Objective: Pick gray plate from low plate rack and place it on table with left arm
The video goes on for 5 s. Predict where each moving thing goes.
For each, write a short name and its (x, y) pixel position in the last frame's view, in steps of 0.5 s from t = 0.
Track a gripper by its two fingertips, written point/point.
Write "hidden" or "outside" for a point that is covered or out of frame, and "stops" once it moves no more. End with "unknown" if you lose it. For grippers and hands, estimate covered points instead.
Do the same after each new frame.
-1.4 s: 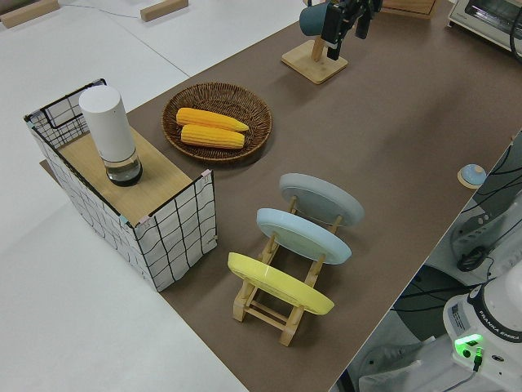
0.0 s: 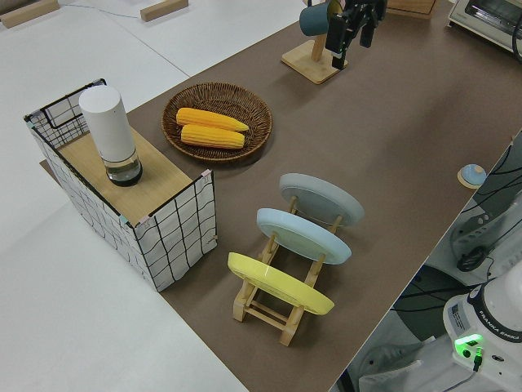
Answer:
gray plate: (321, 200) (321, 200) (321, 200) (321, 200) (321, 200) (321, 200) (321, 200) (321, 200) (322, 197) (323, 194) (326, 187)
black robot gripper: (338, 67)/(365, 46) (352, 85)/(379, 63) (358, 102)/(384, 79) (352, 116)/(376, 94) (339, 138)/(361, 114) (329, 157)/(349, 133) (320, 174)/(340, 152) (312, 192)/(331, 171) (311, 192)/(326, 176) (313, 189)/(323, 178) (317, 182)/(321, 176)

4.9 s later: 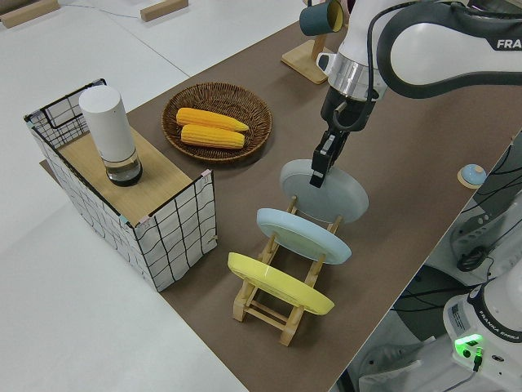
gray plate: (324, 191) (337, 164) (354, 141) (373, 122) (380, 116) (378, 120) hidden hidden hidden (375, 159) (375, 159)
black robot gripper: (315, 185)/(320, 180) (328, 158)/(332, 153) (338, 136)/(342, 132) (347, 118)/(351, 113) (349, 116)/(353, 111) (347, 129)/(351, 124) (348, 142)/(352, 137) (348, 155)/(353, 150) (344, 159)/(358, 146) (340, 162)/(364, 140) (336, 130)/(362, 107)

